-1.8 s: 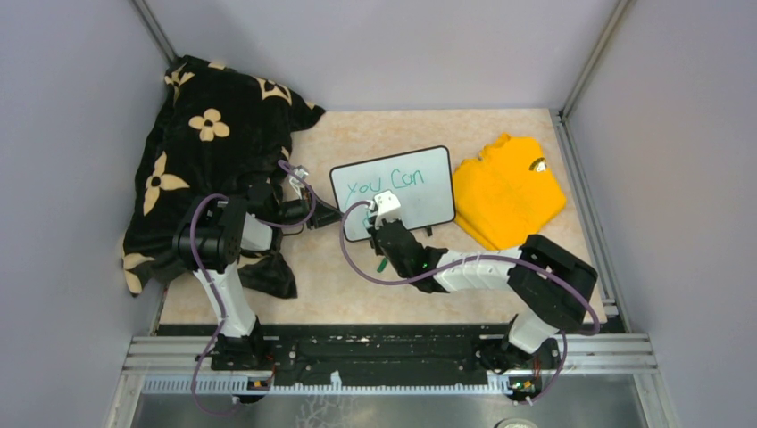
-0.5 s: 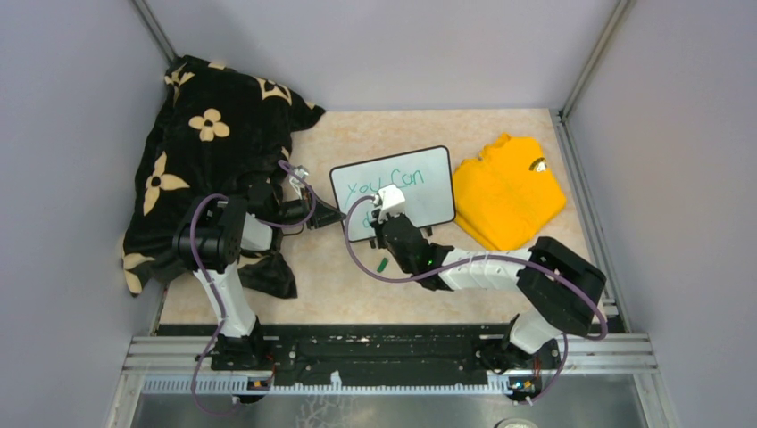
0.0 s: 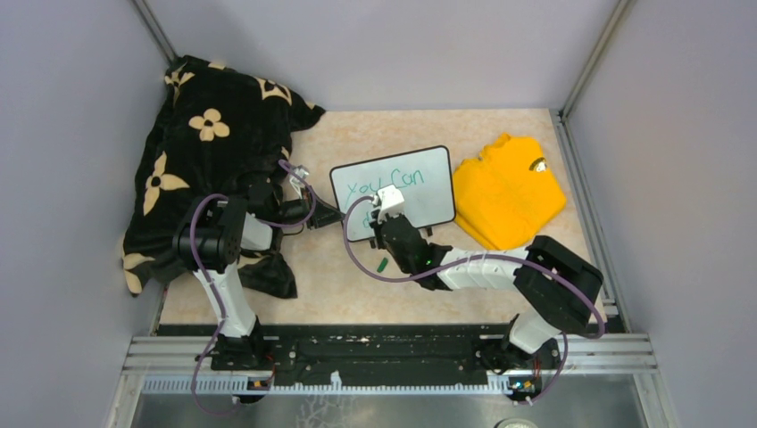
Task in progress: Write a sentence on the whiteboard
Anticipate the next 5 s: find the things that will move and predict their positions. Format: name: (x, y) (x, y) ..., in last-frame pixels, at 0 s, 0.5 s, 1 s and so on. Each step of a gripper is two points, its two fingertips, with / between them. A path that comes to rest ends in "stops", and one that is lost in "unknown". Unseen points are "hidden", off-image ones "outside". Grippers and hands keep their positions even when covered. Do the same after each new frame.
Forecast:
robot's right gripper: (376, 219)/(378, 218) (379, 226)/(382, 225) (382, 224)/(385, 223) (383, 222)/(386, 221) (381, 216)/(384, 215) (378, 217)/(381, 216) (378, 218)/(381, 217) (406, 206)/(409, 205) (399, 213)/(402, 212) (396, 220)/(399, 219) (398, 212)/(401, 211)

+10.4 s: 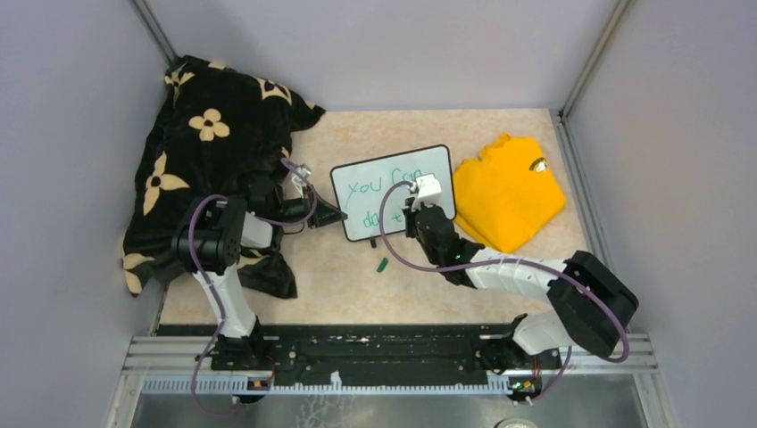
robot's right gripper: (407, 207)/(410, 207) (407, 209)/(410, 208) (412, 220)/(415, 220) (412, 220)/(415, 219) (411, 214)/(414, 214) (413, 213)/(416, 212) (414, 212)/(417, 212) (416, 217)/(419, 217) (420, 215)/(423, 214) (422, 206)/(425, 206) (417, 205)/(421, 204)

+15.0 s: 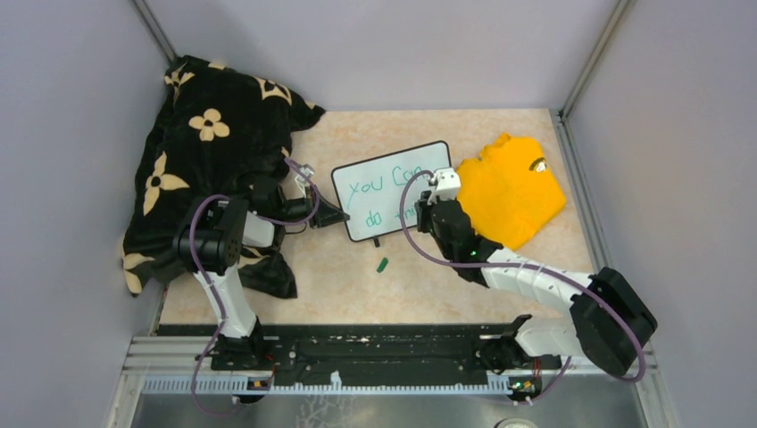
robot's right gripper: (418, 203)/(421, 202) (417, 204)/(420, 203) (417, 205)/(420, 204) (417, 205)/(420, 204) (418, 204)/(421, 204) (435, 198)/(438, 198) (442, 215)/(445, 215) stops

